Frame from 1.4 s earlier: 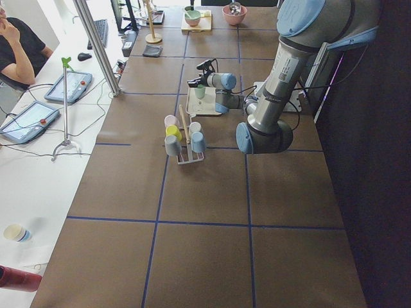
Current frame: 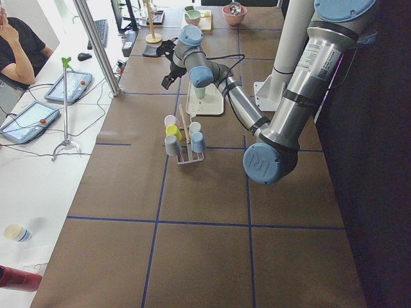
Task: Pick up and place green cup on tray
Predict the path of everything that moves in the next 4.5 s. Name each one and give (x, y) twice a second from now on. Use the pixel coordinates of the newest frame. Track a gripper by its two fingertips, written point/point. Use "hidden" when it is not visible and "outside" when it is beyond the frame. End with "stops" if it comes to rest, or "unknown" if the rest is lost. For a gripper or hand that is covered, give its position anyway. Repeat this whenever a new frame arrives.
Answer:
black robot gripper: (167, 89)/(162, 85) (159, 124)/(153, 121) (151, 159)/(143, 157) (161, 203)/(154, 201) (167, 227)/(160, 225) (170, 234)/(163, 233) stops

